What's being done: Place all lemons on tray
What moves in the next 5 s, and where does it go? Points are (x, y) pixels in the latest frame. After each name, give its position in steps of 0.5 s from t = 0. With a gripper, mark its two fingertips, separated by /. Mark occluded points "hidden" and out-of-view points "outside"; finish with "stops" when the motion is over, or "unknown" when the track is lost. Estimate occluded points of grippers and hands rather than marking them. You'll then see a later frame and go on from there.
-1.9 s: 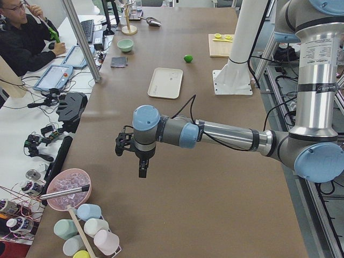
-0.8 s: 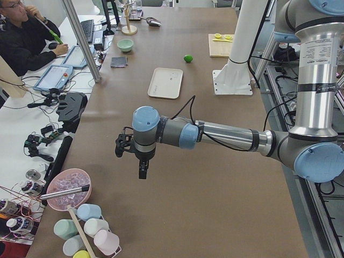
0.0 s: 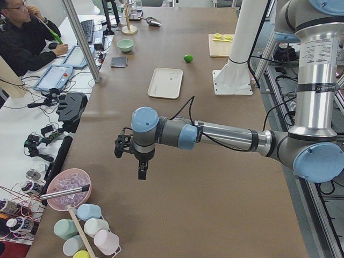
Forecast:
robot's left gripper: (143, 177)/(145, 158) (143, 177)/(146, 159) (143, 178)/(146, 159) (140, 173)/(143, 154) (132, 160)/(139, 144) (127, 140)/(137, 127) (129, 133)/(139, 121) (132, 120)/(142, 109) (134, 111)/(144, 101) (135, 111)/(145, 101) (143, 111)/(152, 101)
robot's right gripper: (178, 5)/(178, 1) (178, 5)/(178, 1) (178, 5)/(178, 2) (177, 5)/(177, 1) (173, 5)/(172, 2) (170, 13)/(169, 10) (170, 19)/(167, 17) (169, 31)/(167, 28) (176, 46)/(176, 43) (185, 58)/(185, 53) (187, 61)/(187, 56)

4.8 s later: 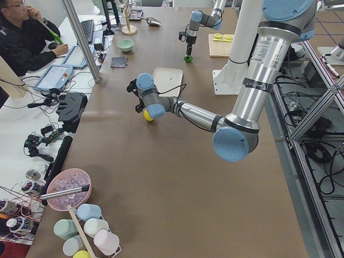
green lemon: (188, 59) (188, 59) (187, 56) (185, 53) (183, 51) (182, 54) (182, 55) (182, 55) (180, 58) (178, 63) (175, 65)
robot's left gripper: (141, 111)/(151, 101) (142, 113)/(152, 103) (142, 113)/(151, 104) (144, 113)/(154, 105) (144, 114)/(155, 107) (141, 116)/(151, 109) (139, 116)/(150, 108) (140, 115)/(151, 107) (145, 116)/(155, 108) (146, 115)/(156, 109) (146, 105)/(152, 99)
robot's right gripper: (187, 60)/(187, 55) (187, 62)/(187, 58) (184, 58)/(184, 56) (182, 55)/(183, 52) (181, 55)/(182, 53) (180, 57)/(180, 55) (180, 58)/(180, 56) (180, 58)/(180, 56) (179, 60)/(179, 58) (176, 66)/(176, 64) (174, 70)/(175, 67)

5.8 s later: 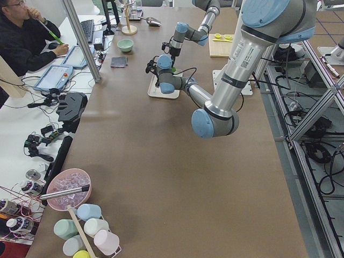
green lemon: (171, 69) hidden (163, 80) hidden hidden (166, 75) stops
robot's left gripper: (158, 86)/(162, 78) (164, 87)/(168, 79) (165, 89)/(169, 81) (158, 87)/(164, 77) (140, 89)/(146, 78) (125, 100)/(132, 89) (119, 117)/(125, 106) (115, 134)/(122, 121) (115, 158)/(124, 143) (133, 172)/(139, 155) (139, 178)/(143, 160)
robot's right gripper: (169, 73)/(169, 70) (164, 75)/(165, 72) (159, 70)/(161, 66) (157, 58)/(158, 54) (159, 48)/(159, 44) (161, 37)/(161, 33) (163, 28)/(162, 22) (172, 17)/(170, 12) (175, 12)/(174, 8) (176, 9)/(176, 5) (172, 8)/(172, 4)

